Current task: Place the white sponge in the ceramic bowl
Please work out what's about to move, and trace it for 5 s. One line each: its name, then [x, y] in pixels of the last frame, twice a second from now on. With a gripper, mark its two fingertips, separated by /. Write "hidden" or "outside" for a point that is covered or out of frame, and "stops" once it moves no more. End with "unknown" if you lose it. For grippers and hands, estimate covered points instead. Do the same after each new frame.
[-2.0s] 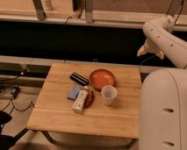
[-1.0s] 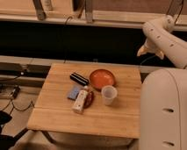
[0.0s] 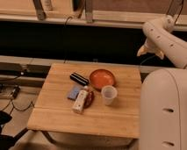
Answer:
robot's right gripper: [138, 57]/[159, 59] [127, 60]/[147, 57] [111, 67]/[129, 63] [98, 67]/[117, 69] [95, 67]/[114, 70] [85, 71]/[104, 71] [75, 75]/[94, 75] [66, 76]/[85, 78] [67, 77]/[86, 79] [59, 85]/[78, 83] [55, 88]/[73, 85]

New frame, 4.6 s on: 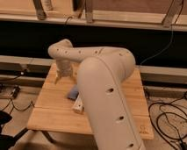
light blue sponge: [74, 93] [74, 93] [74, 93] [74, 93] [74, 93] [74, 93] [73, 93] [72, 93] [70, 89] [74, 80] [86, 71]
robot's right gripper: [57, 86]/[76, 84] [55, 87]/[73, 85] [63, 84]/[80, 83] [63, 83]/[80, 84] [64, 87]/[80, 87] [66, 89]/[82, 89] [67, 91]/[83, 92] [70, 92]/[78, 92] [73, 89]/[74, 89] [76, 78]/[78, 78] [89, 69]/[90, 70]

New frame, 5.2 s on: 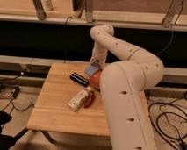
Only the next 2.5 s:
light blue sponge: [93, 69] [97, 68] [101, 67] [103, 66] [104, 66] [105, 67]
robot's right gripper: [97, 69]/[98, 69] [100, 69]/[101, 69] [104, 69]/[105, 69] [108, 67]/[110, 69] [103, 65]/[114, 71] [102, 63]/[116, 72]

